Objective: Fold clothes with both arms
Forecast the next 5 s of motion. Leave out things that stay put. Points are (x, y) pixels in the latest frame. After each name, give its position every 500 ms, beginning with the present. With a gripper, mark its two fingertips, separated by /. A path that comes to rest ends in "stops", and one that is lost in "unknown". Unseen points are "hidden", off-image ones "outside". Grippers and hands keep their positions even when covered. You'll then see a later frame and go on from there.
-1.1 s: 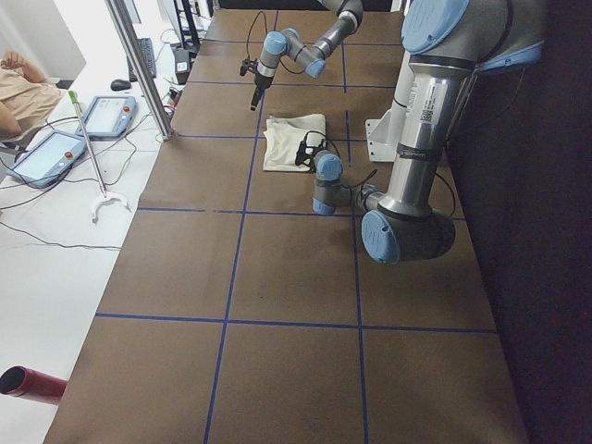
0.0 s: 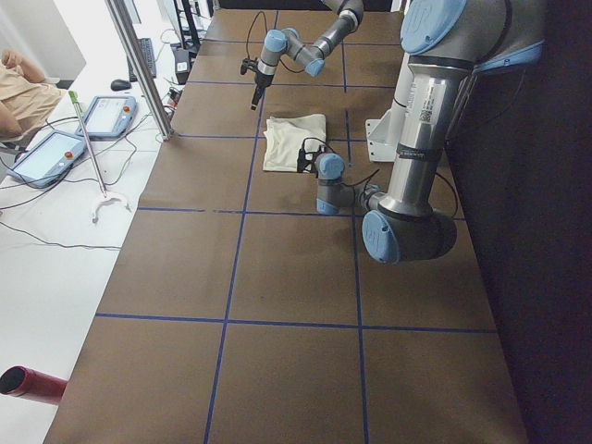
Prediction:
robot's left gripper: (317, 160)/(317, 160) (319, 161)/(321, 149) (318, 158)/(321, 136) (315, 145)/(316, 123) (314, 156)/(314, 135) (314, 161)/(314, 140) (309, 156)/(309, 134) (299, 145)/(302, 124) (261, 169)/(274, 153) (221, 243)/(244, 222) (229, 306)/(246, 274)
robot's right gripper: (253, 109)/(258, 99) (253, 108)/(257, 97) (253, 107)/(257, 97) (252, 107)/(257, 97) (252, 107)/(257, 96) (252, 107)/(257, 96) (251, 100)/(255, 90) (255, 65)/(256, 54) (270, 22)/(267, 13) (298, 10)/(296, 1) (313, 10)/(313, 2)

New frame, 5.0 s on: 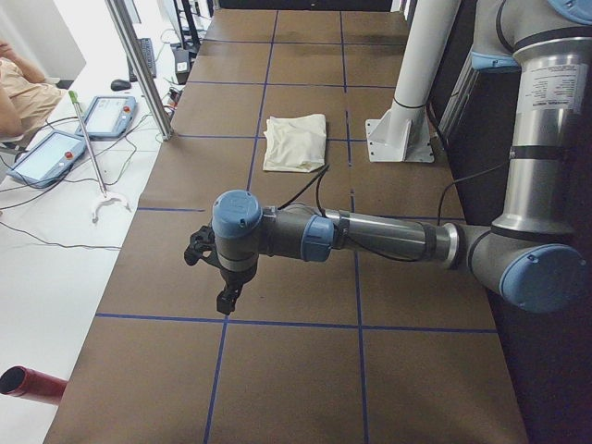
robot's left gripper: (231, 309)/(248, 277) (240, 322)/(253, 288) (240, 321)/(252, 287) (251, 331)/(261, 297) (255, 333)/(264, 299) stops

